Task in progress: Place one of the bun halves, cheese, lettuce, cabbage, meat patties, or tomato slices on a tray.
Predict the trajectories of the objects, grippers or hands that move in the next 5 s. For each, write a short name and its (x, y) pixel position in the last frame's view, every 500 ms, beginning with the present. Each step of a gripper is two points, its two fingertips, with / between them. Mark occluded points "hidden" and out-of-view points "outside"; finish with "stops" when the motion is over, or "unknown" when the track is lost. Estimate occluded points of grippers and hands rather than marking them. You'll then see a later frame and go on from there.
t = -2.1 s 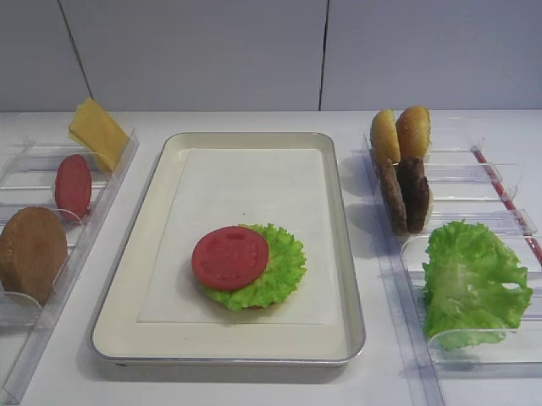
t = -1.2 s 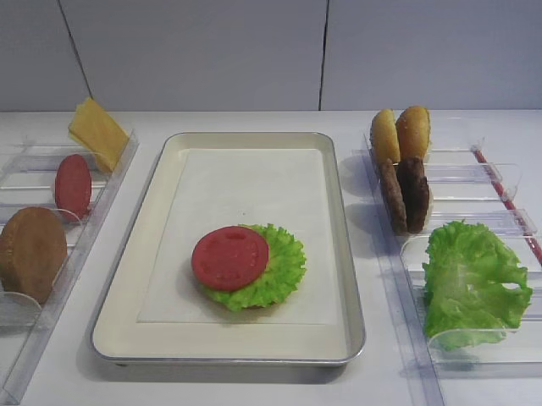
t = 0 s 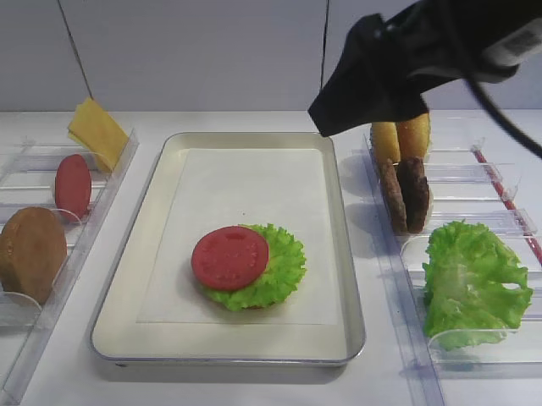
brown meat patty: (393, 196) (393, 196) (393, 196) (393, 196) (394, 196) (398, 197) (396, 184) (387, 135) (349, 183) (309, 176) (268, 170)
robot's right gripper: (331, 111)/(389, 88) (345, 137)/(399, 125) (353, 163)/(393, 154) (365, 158)/(403, 149) (367, 179)/(399, 171) (389, 178)/(399, 175) (387, 160)/(397, 157) (388, 91)/(400, 89) (342, 157)/(352, 158) (288, 126)/(293, 134) (278, 139)/(282, 147)

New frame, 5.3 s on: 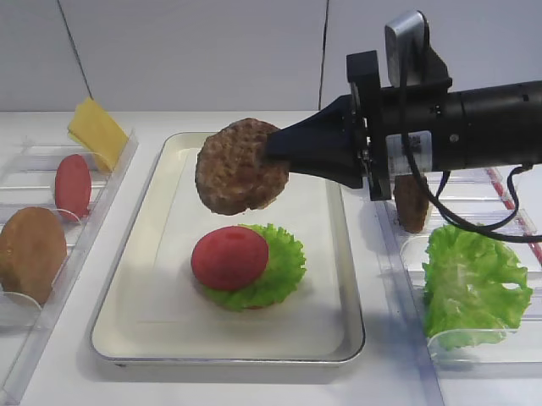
brown meat patty: (242, 166) (233, 176) (231, 225) (239, 233) (242, 244) (244, 250) (253, 254) (252, 254) (257, 253) (261, 253) (249, 256)
robot's right gripper: (278, 141)/(282, 148) (266, 152)/(270, 159) (263, 204)/(267, 211) (270, 209)/(274, 215) (272, 227)/(276, 234) (272, 227)/(276, 234) (261, 214)/(284, 242) (259, 211)/(283, 235) (260, 220)/(287, 237) (272, 219)/(301, 229) (264, 240)/(279, 244)

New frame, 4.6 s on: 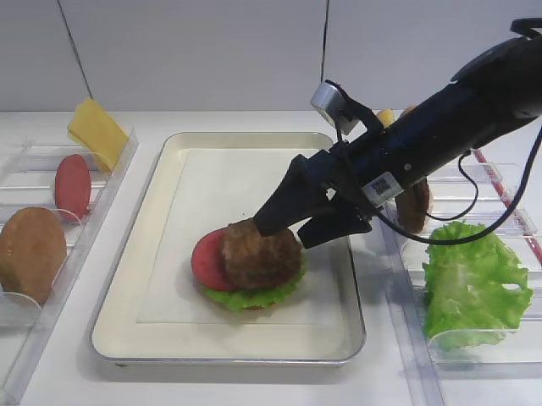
brown meat patty: (261, 254) (249, 256) stops
robot's right gripper: (272, 224)/(301, 234) (266, 240)/(280, 242) (324, 159)/(333, 158) (434, 74)/(435, 74) outside outside outside stops

